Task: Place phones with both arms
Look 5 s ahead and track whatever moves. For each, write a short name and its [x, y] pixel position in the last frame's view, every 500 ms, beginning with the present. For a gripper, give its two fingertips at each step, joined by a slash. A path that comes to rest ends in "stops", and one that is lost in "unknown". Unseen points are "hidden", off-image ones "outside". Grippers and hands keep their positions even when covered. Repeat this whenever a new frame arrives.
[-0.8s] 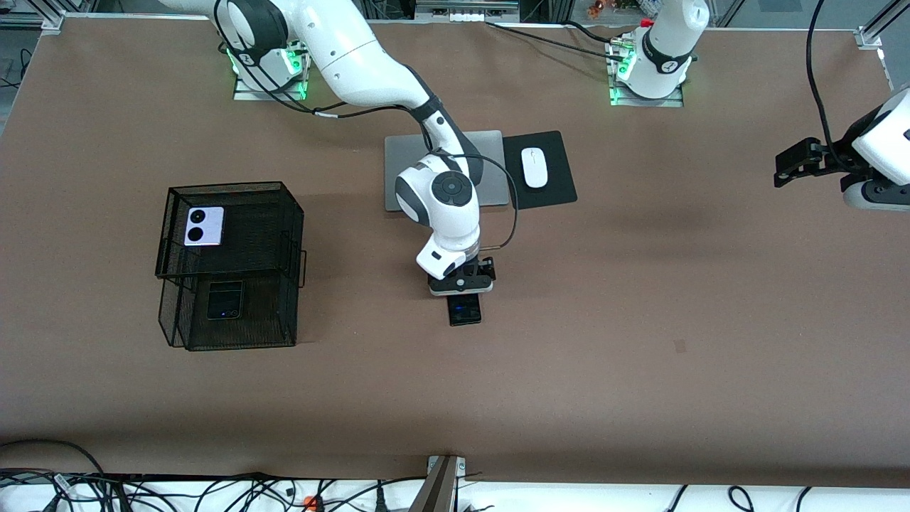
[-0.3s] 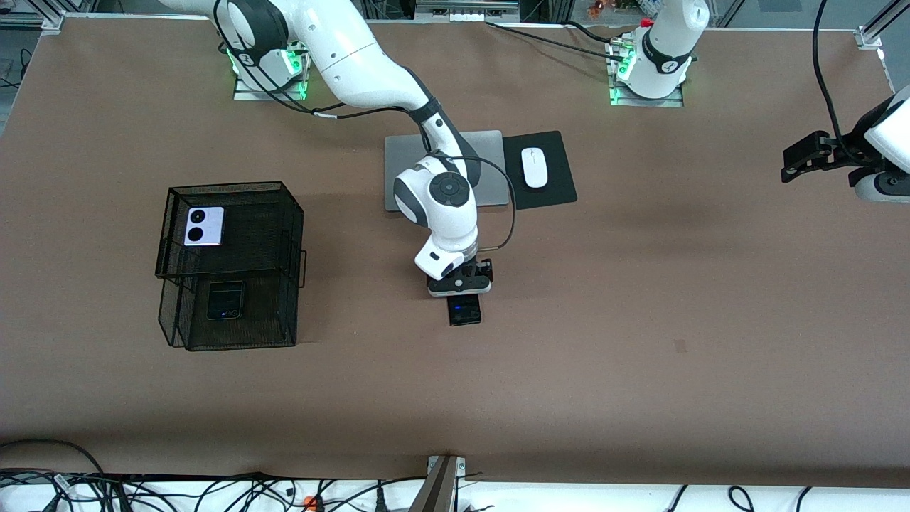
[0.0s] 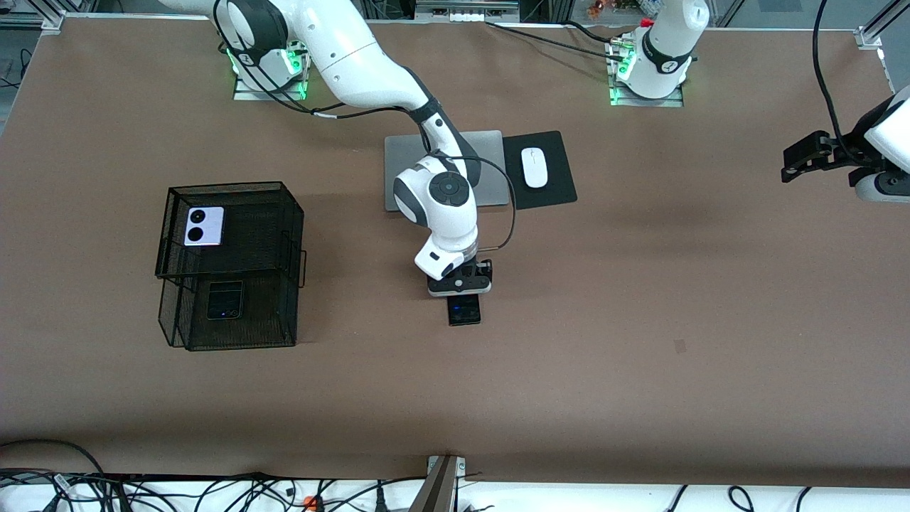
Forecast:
black phone: [462, 293] [439, 295] [332, 290] [252, 253] [253, 226] stops
robot's left gripper: [784, 176]/[847, 180] [785, 176]/[847, 179] [786, 176]/[848, 179] [786, 170]/[848, 177] [787, 173]/[848, 173] [790, 173]/[852, 172] [796, 173]/[858, 171] [814, 170]/[879, 168] [812, 174]/[876, 171] [800, 192]/[861, 190] [800, 192]/[862, 189]
robot's right gripper: [446, 293]/[477, 291] [428, 291]/[462, 291] [317, 286]/[357, 287] [212, 247]/[250, 248] [235, 219]/[269, 219] [232, 224]/[265, 225] [235, 233]/[267, 235] [227, 237]/[266, 239] [169, 214]/[215, 219] [121, 189]/[168, 194] [101, 206]/[151, 212]

